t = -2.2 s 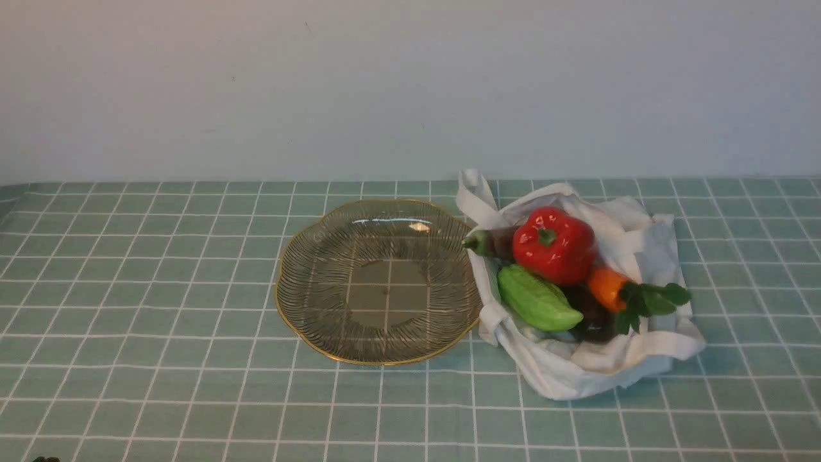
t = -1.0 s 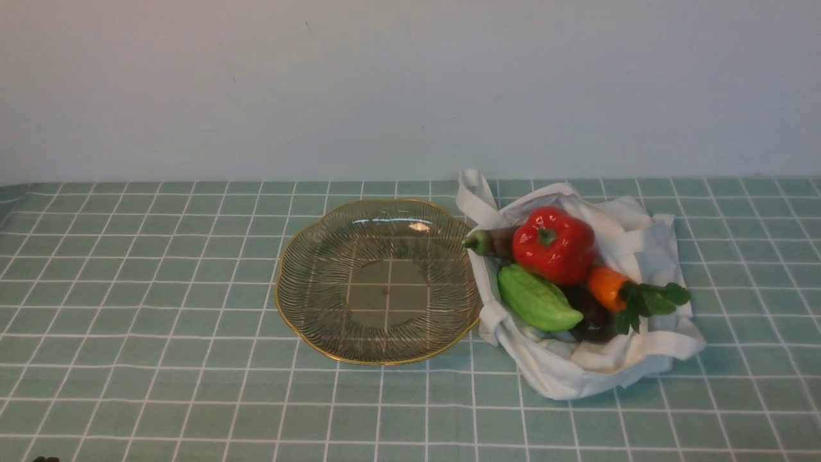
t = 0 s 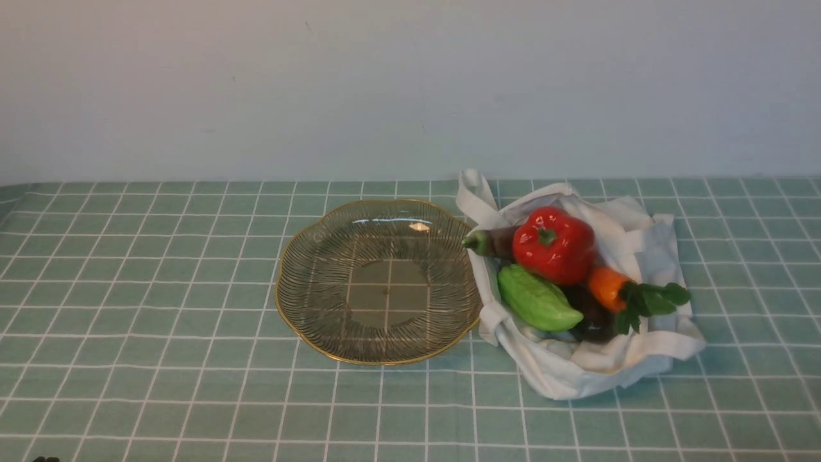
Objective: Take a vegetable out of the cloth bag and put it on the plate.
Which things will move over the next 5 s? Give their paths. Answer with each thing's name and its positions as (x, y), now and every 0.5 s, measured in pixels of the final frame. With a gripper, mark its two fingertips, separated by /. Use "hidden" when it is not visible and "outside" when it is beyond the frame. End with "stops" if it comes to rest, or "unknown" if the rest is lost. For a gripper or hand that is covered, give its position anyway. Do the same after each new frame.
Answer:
robot's right gripper: outside outside outside outside outside outside (689, 345)/(690, 345) (577, 293)/(592, 287) (547, 274)/(607, 238) (539, 264)/(597, 228) (543, 263)/(598, 233)

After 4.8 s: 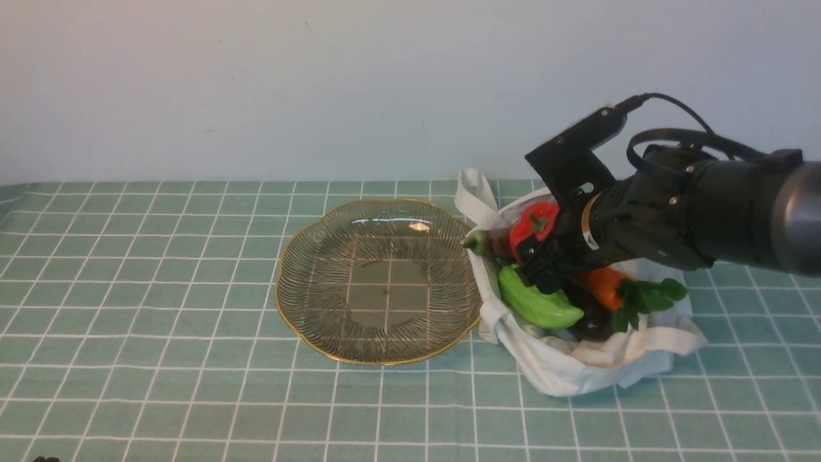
red bell pepper: (549, 240) (551, 241) (554, 241) (560, 242) (564, 246) (548, 244) (492, 219) (437, 206) (382, 242) (355, 271) (354, 278)
orange carrot with green leaves: (622, 293) (623, 294) (624, 294) (628, 296) (632, 303) (636, 313) stops
robot's right gripper: (537, 260)/(594, 224) (556, 219)/(617, 202) (515, 226)/(567, 202) (516, 216)/(566, 189) (515, 194)/(571, 177) (535, 231)/(587, 223) (543, 186)/(590, 178) (382, 186)/(425, 177) (354, 212)/(413, 195) outside outside

